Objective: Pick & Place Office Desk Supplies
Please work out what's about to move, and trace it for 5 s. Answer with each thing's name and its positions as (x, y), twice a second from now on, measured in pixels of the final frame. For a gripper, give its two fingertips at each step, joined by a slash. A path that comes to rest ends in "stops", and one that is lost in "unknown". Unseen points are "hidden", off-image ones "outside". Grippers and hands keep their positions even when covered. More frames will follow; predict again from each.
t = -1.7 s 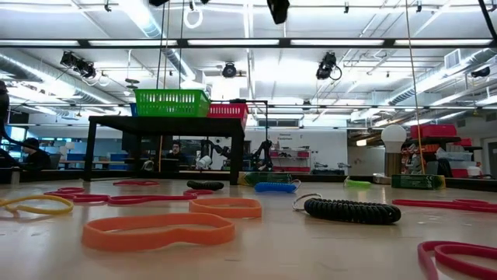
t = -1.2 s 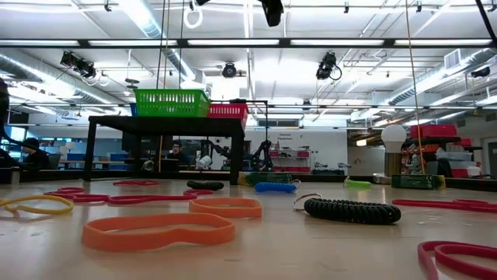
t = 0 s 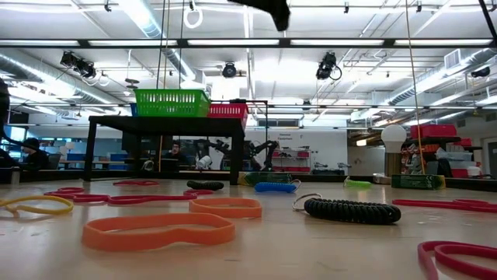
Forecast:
yellow and green crayon box: hidden (162, 50) (166, 70) (165, 79) (162, 84) (160, 90) stops
robot's left gripper: outside (153, 34)/(161, 30) (163, 67)/(171, 66) (162, 69)/(170, 69) (158, 78)/(166, 78) (154, 84)/(162, 84) (155, 85)/(163, 85) (157, 86)/(165, 86) (154, 91)/(163, 91) (148, 86)/(165, 87) (152, 64)/(165, 63)
robot's right gripper: outside (270, 39)/(270, 42) (271, 40)/(270, 41) (269, 38)/(269, 39) (267, 36)/(267, 36) (265, 34)/(265, 35) (265, 33)/(265, 34) (263, 31)/(263, 32) (262, 30)/(262, 31) (262, 28)/(262, 29) (262, 32)/(262, 33)

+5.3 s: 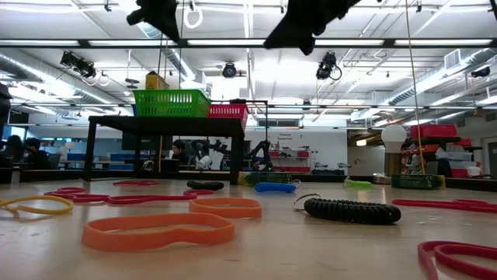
tan rubber band: hidden hidden hidden hidden hidden hidden hidden (371, 56) (325, 48) (323, 18) (279, 12)
robot's left gripper: (178, 43)/(179, 42) (201, 57)/(202, 57) (192, 85)/(192, 85) (193, 92)/(194, 91) (193, 93)/(193, 92) (193, 93)/(193, 93) (197, 98)/(198, 97) (210, 94)/(210, 92) (238, 44)/(236, 32) (263, 5)/outside (278, 4)/outside
robot's right gripper: (265, 48)/(265, 49) (287, 89)/(287, 89) (362, 99)/(362, 100) outside outside outside outside (439, 69)/(438, 69) outside outside outside

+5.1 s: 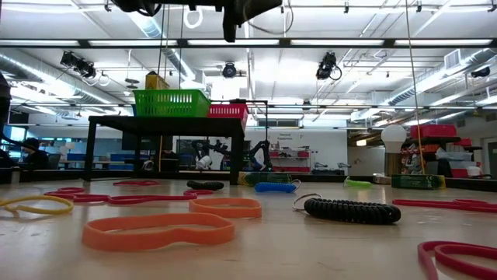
tan rubber band: (268, 12) (279, 14) (249, 26) (219, 38) (209, 63) (220, 89) hidden hidden hidden hidden hidden
robot's left gripper: (281, 2)/outside outside outside outside (222, 43)/(222, 43) (228, 87)/(228, 87) (222, 91)/(226, 88) (215, 93)/(221, 89) (210, 79)/(214, 76) (225, 71)/(225, 71) (227, 82)/(228, 81)
robot's right gripper: outside outside outside outside outside outside outside outside outside (286, 24)/(286, 24) (299, 20)/(299, 21)

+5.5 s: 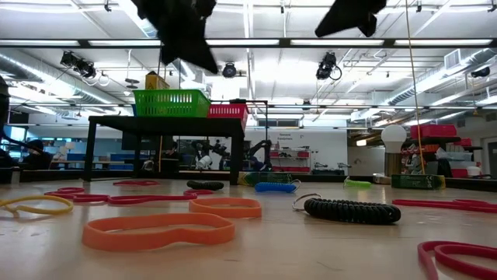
robot's left gripper: (216, 74)/(217, 73) (172, 85)/(172, 85) (149, 127)/(149, 127) (175, 150)/(181, 145) (187, 178)/(198, 173) (193, 184)/(194, 184) (179, 171)/(180, 171) (205, 161)/(204, 160) (214, 181)/(209, 184) (223, 180)/(223, 180) (225, 120)/(225, 119)
robot's right gripper: (317, 35)/(317, 36) (328, 78)/(329, 78) (320, 85)/(323, 92) (299, 90)/(308, 103) (299, 91)/(307, 103) (299, 91)/(307, 103) stops

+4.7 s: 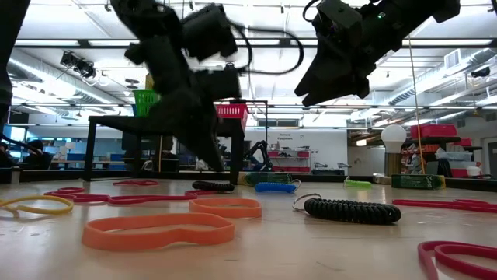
black coil keychain: (214, 187) (214, 187) (214, 187) (214, 187) (214, 187) (212, 186) (211, 163) (214, 106) hidden hidden hidden
robot's left gripper: (220, 170)/(220, 170) (226, 73)/(226, 73) (213, 12)/(213, 12) (204, 33)/(204, 33) (207, 133)/(207, 131) (223, 181)/(220, 181) (213, 194)/(213, 195) (221, 114)/(221, 114) (222, 30)/(223, 29) (182, 64)/(182, 64) (179, 98)/(179, 98)
robot's right gripper: (297, 94)/(304, 104) (297, 95)/(304, 104) (296, 95)/(303, 105) (294, 94)/(301, 104) (293, 108)/(300, 116) stops

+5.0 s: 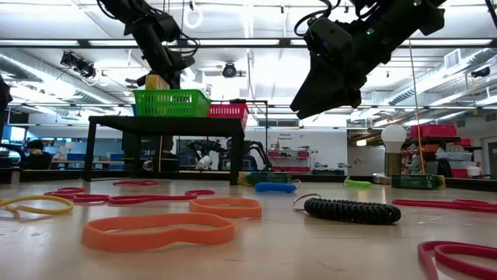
robot's left gripper: (179, 98)/(179, 98) (173, 105)/(175, 105) (167, 93)/(174, 92) (182, 59)/(183, 59) (217, 31)/(217, 31) (228, 53)/(228, 53) (219, 71)/(220, 71) (219, 83)/(219, 82) (221, 104)/(221, 104) stops
robot's right gripper: (292, 109)/(298, 117) (292, 110)/(298, 116) (292, 109)/(298, 116) (292, 110)/(298, 116) (299, 102)/(299, 103) (339, 117)/(339, 117) (408, 96)/(408, 97) (495, 136)/(471, 141) outside/(487, 202) outside (461, 194)/(461, 194)

